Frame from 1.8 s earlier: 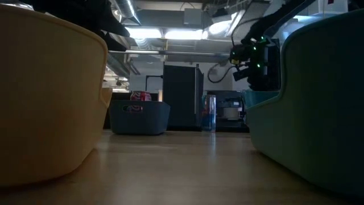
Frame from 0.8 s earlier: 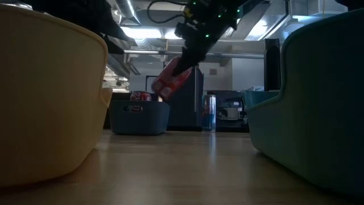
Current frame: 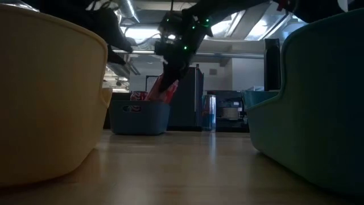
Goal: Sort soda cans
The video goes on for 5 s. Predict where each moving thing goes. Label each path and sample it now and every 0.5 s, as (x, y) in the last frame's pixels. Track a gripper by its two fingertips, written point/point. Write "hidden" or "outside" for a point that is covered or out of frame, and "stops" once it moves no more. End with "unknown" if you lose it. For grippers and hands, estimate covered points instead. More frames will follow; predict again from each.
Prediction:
red Coca-Cola can: (162, 94) (163, 96) (165, 92) (156, 79) (154, 75) (154, 75) (156, 94) (160, 110) (162, 111) stops
gray-blue plastic basket: (139, 117) (141, 117) (143, 117) (143, 117) (143, 117) (143, 117) (143, 117) (148, 118) (156, 118) stops
robot's left gripper: (124, 68)/(131, 57) (125, 88)/(134, 80) (129, 94)/(137, 88) (134, 91)/(137, 88) (138, 88)/(140, 86) (138, 84)/(140, 82) (130, 70)/(132, 68) stops
robot's right gripper: (162, 90)/(165, 91) (163, 94)/(167, 94) (165, 87)/(168, 90) (158, 69)/(161, 75) (150, 63)/(153, 69) (150, 63)/(154, 69) (150, 87)/(155, 89) (155, 103)/(161, 102) (156, 105)/(163, 102) (165, 84)/(170, 83) (219, 41)/(218, 51)

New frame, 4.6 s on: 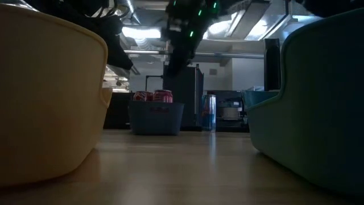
robot's right gripper: (169, 74)/(174, 74) (232, 32)/(230, 45) (268, 38)/(269, 45) (308, 53)/(324, 58) (352, 65)/(358, 72) outside outside outside outside outside outside

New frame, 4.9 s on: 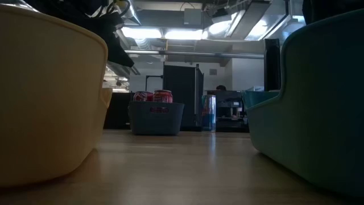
red Coca-Cola can: hidden hidden hidden hidden (254, 107) (233, 104) (244, 98) (254, 104) (240, 110) stops
robot's left gripper: (131, 69)/(132, 68) (131, 69)/(132, 67) (132, 68)/(133, 66) (134, 65)/(135, 63) (138, 77)/(140, 76) stops
robot's right gripper: outside outside outside/(361, 93) (313, 86)/(311, 90) (250, 89)/(255, 95) (234, 94)/(244, 100) (251, 84)/(258, 89) (251, 92)/(257, 95) (234, 88)/(242, 94) (235, 43)/(237, 48) (238, 46)/(246, 55)

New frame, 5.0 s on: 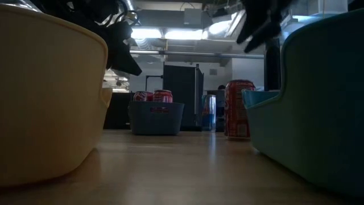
red Coca-Cola can: (240, 110) (240, 110) (240, 110) (240, 110) (240, 110) (237, 107) (219, 84) (193, 64) (183, 85) (173, 106) (172, 110)
robot's left gripper: (138, 77)/(140, 75) (139, 77)/(140, 75) (139, 77)/(140, 75) (139, 77)/(140, 75) (139, 77)/(140, 75) (139, 77)/(140, 75) (138, 74)/(139, 73) (134, 65)/(135, 64) (131, 69)/(132, 67) stops
robot's right gripper: (238, 46)/(246, 55) (232, 58)/(243, 73) (234, 57)/(243, 73) (237, 72)/(242, 87) (229, 83)/(236, 96) (227, 93)/(234, 103) (203, 53)/(211, 65) (175, 46)/(186, 56) (159, 72)/(171, 79) (159, 90)/(172, 95) (158, 97)/(173, 102)

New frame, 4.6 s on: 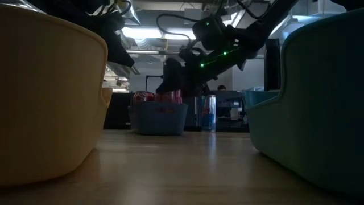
robot's left gripper: (131, 69)/(133, 67) (131, 69)/(133, 67) (131, 70)/(132, 68) (132, 68)/(133, 66) (136, 63)/(137, 61) (138, 59)/(139, 58) stops
robot's right gripper: (159, 93)/(172, 98) (158, 96)/(173, 102) (171, 65)/(185, 73) (237, 2)/(239, 29) outside/(244, 22) outside outside outside outside outside outside

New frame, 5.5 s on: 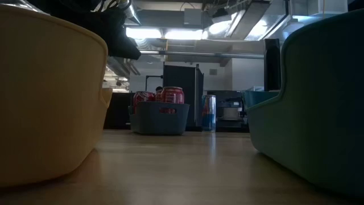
red Coca-Cola can: hidden hidden hidden hidden hidden hidden hidden hidden (194, 56) (186, 58) (185, 60)
robot's left gripper: (138, 61)/(140, 58) (138, 61)/(140, 58) (138, 61)/(140, 58) (138, 61)/(140, 58) (138, 61)/(140, 58) (138, 61)/(140, 58) (138, 60)/(140, 57) (139, 57)/(140, 53) (146, 47)/(144, 40) (154, 60)/(154, 59) (160, 74)/(160, 74)
robot's right gripper: outside outside outside outside outside outside outside (211, 26)/(212, 33) (188, 64)/(193, 68) (179, 62)/(186, 66) (182, 64)/(187, 68)

